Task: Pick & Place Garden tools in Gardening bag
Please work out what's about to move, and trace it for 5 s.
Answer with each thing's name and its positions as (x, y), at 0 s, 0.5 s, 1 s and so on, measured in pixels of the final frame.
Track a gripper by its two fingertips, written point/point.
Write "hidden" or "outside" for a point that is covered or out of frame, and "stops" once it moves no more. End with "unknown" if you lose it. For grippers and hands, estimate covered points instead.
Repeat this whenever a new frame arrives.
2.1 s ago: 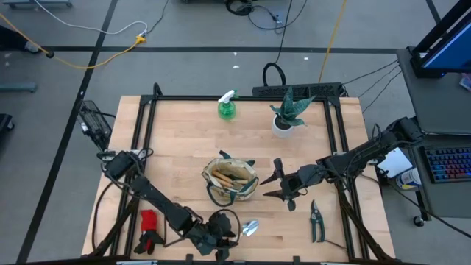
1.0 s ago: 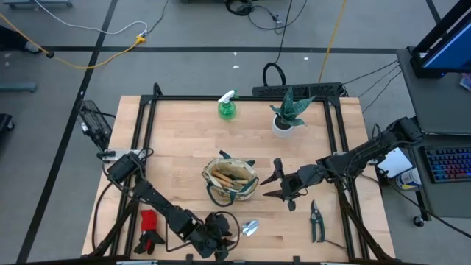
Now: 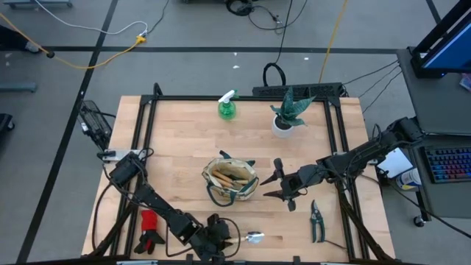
metal trowel with wooden handle: (241, 239) (239, 232) (238, 225) (236, 221) (233, 229) (230, 237) (227, 239) (224, 239) (215, 244) (214, 249) (219, 238)
beige and green gardening bag: (230, 180) (230, 181) (229, 181) (228, 182) (226, 186) (223, 191) stops
robot's left gripper: (227, 237)/(228, 241) (230, 233)/(230, 237) (225, 219)/(225, 223) (225, 215)/(224, 219) (225, 216)/(225, 220) (217, 232)/(216, 236) (214, 239)/(213, 243) (211, 236)/(211, 240) (203, 247)/(203, 250) (199, 247)/(199, 251) (207, 236)/(206, 240)

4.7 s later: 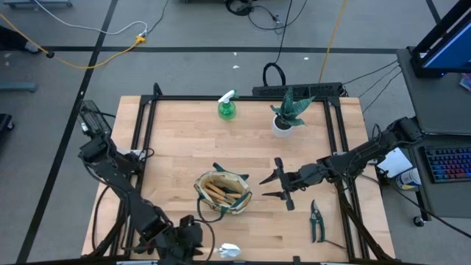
metal trowel with wooden handle: (217, 250) (220, 230) (222, 209) (220, 189) (221, 182) (224, 184) (226, 186) (229, 187) (228, 186) (229, 184) (231, 182)
beige and green gardening bag: (223, 191) (223, 191) (223, 191) (223, 191) (223, 191) (225, 191) (226, 191) (228, 191) (229, 190) (232, 189) (236, 188)
robot's left gripper: (203, 249)/(203, 253) (207, 228)/(206, 233) (210, 204)/(210, 208) (207, 184)/(207, 188) (214, 177)/(213, 180) (218, 177)/(217, 180) (219, 172)/(217, 175) (221, 168)/(219, 171) (223, 167)/(222, 170) (228, 167)/(226, 170) (223, 155)/(223, 164)
robot's right gripper: (262, 194)/(260, 185) (262, 194)/(259, 185) (262, 194)/(259, 185) (262, 194)/(259, 185) (262, 194)/(259, 185) (262, 194)/(259, 185) (254, 186)/(254, 177) (242, 182)/(242, 177) (239, 178)/(240, 173) (241, 175)/(241, 175) (245, 175)/(245, 175)

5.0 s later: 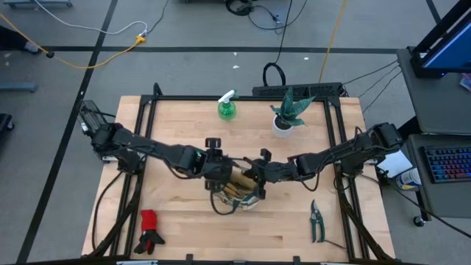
robot's left gripper: (224, 156)/(224, 164) (222, 159)/(223, 166) (221, 159)/(222, 167) (221, 161)/(222, 169) (220, 160)/(221, 167) (220, 162)/(220, 162) stops
robot's right gripper: (244, 175)/(244, 175) (248, 179)/(248, 179) (249, 179)/(249, 179) (249, 180)/(249, 180) (249, 180)/(249, 180) (250, 179)/(250, 179) (249, 175)/(249, 173) (249, 175)/(249, 167) (254, 172)/(255, 164) (253, 168)/(254, 162) (252, 167)/(253, 160)

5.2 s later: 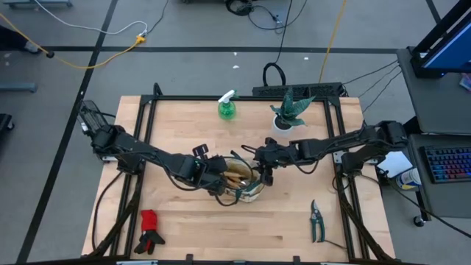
metal trowel with wooden handle: (233, 180) (233, 180) (237, 179) (239, 176) (240, 175) stops
beige and green gardening bag: (240, 180) (240, 180) (243, 176) (244, 173) (245, 172) (245, 170) stops
robot's left gripper: (218, 165)/(218, 165) (218, 165)/(219, 165) (223, 165)/(224, 167) (226, 164)/(227, 166) (226, 161)/(227, 163) (227, 161)/(228, 163) (230, 161)/(231, 163) (230, 159)/(231, 161) (230, 159)/(231, 162) (233, 156)/(235, 164) (234, 156)/(236, 164)
robot's right gripper: (252, 168)/(253, 160) (252, 165)/(252, 164) (253, 161)/(253, 161) (254, 159)/(254, 159) (254, 162)/(254, 156) (256, 161)/(256, 153) (264, 167)/(264, 159) (270, 178)/(271, 170) (274, 184)/(275, 176) (284, 192)/(286, 185) (293, 208)/(295, 202)

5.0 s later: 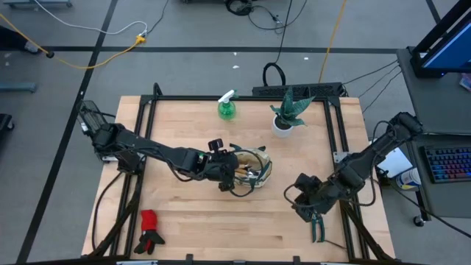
robot's right gripper: (293, 208)/(295, 202) (302, 216)/(306, 212) (319, 224)/(325, 221) (322, 226)/(328, 223) (323, 228)/(329, 225) (322, 227)/(329, 224) (320, 228)/(326, 225) (319, 228)/(325, 225) (322, 225)/(326, 223) (322, 224)/(325, 222) (319, 218)/(321, 217)

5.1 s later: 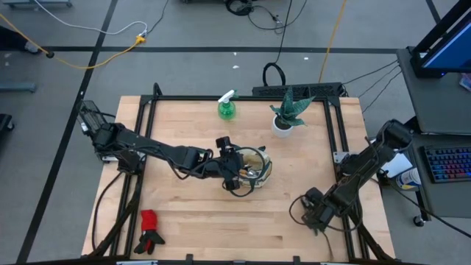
green pruning shears: (313, 216) (311, 208) (307, 203) (300, 191) (292, 177) (287, 173) (282, 169) (278, 166) (276, 160) (271, 151) (267, 142)
robot's right gripper: (317, 217)/(319, 215) (317, 210)/(319, 209) (312, 205)/(313, 203) (304, 192)/(306, 190) (296, 177)/(298, 174) (290, 171)/(291, 169) (284, 166)/(285, 163) (277, 164)/(278, 161) (276, 157)/(277, 154) (274, 149)/(275, 145) (271, 135)/(272, 132)

